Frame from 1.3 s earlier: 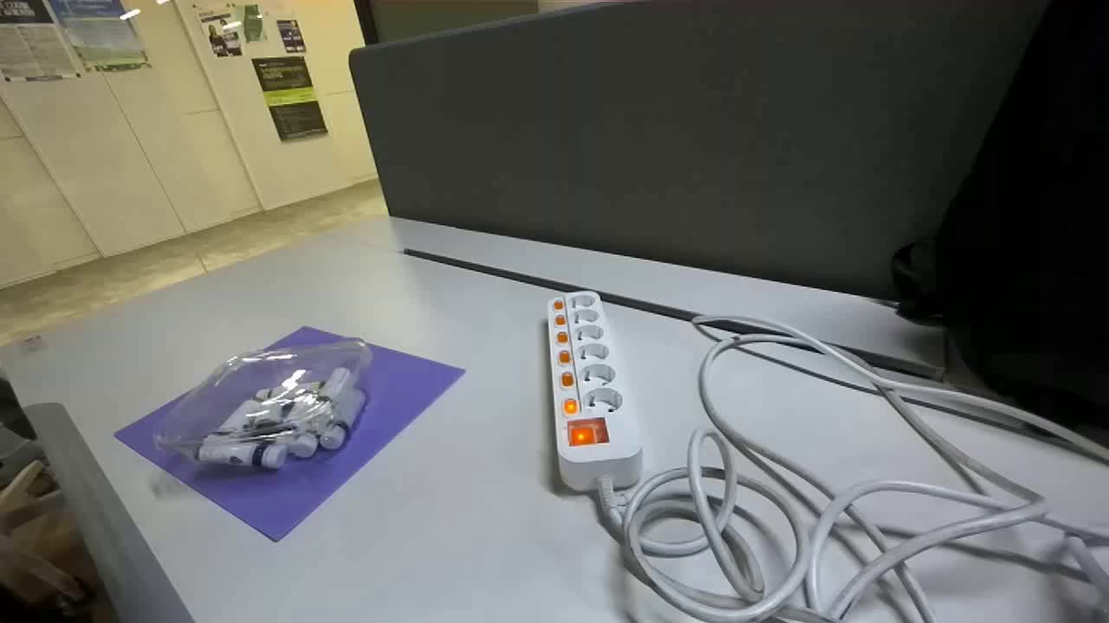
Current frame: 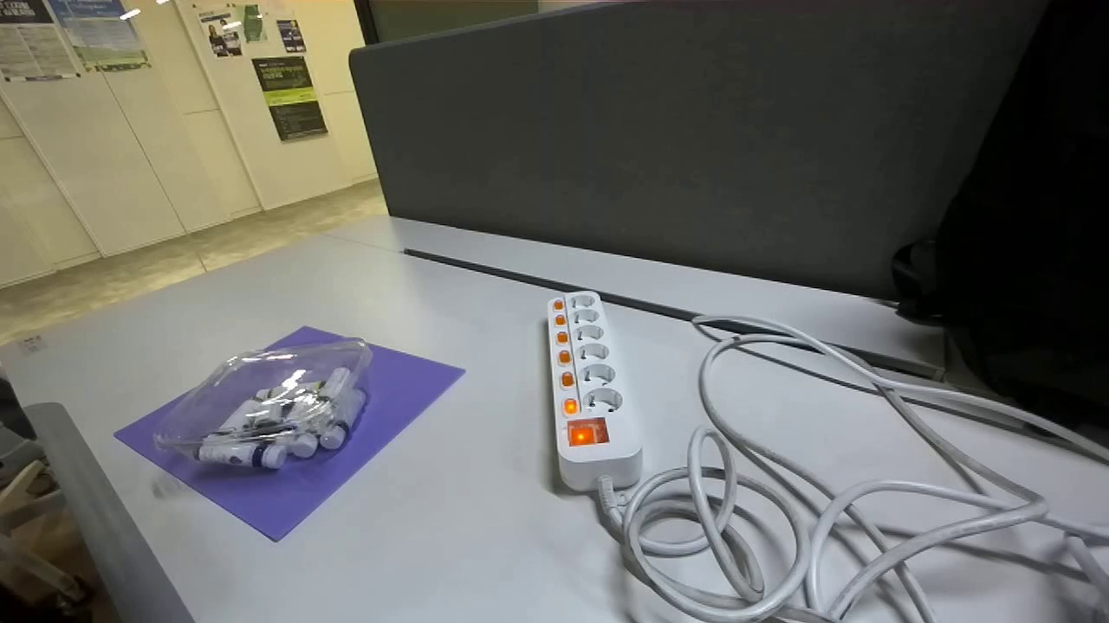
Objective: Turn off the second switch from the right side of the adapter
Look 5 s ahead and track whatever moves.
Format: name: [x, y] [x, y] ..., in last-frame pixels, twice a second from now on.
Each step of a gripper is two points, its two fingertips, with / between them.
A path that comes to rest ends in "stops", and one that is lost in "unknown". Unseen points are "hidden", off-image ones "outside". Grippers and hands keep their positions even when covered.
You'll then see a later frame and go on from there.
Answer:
black two-finger gripper: outside [403, 99]/[443, 73] [477, 208]/[532, 220] [494, 240]/[571, 249] [509, 268]/[585, 283] [524, 296]/[597, 317] [552, 353]/[599, 373] [561, 379]/[578, 390] [564, 388]/[570, 391] [567, 397]/[573, 399] [567, 406]/[572, 408]

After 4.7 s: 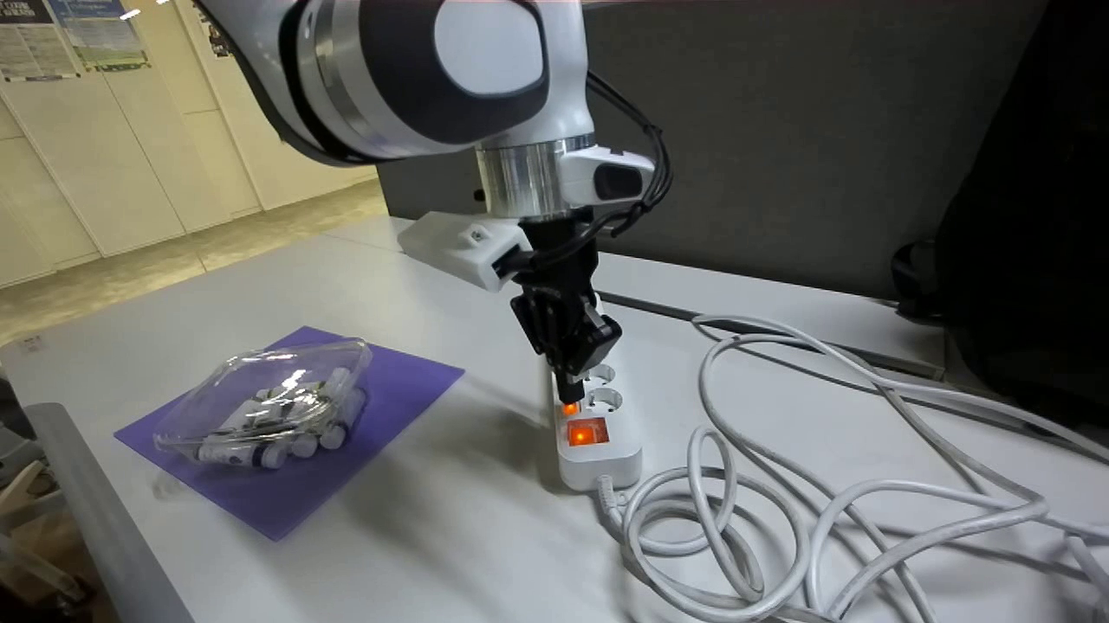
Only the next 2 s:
black two-finger gripper: [568, 400]/[574, 401] [567, 409]/[572, 411] [567, 410]/[572, 412] [578, 418]/[583, 420] [563, 422]/[568, 424]

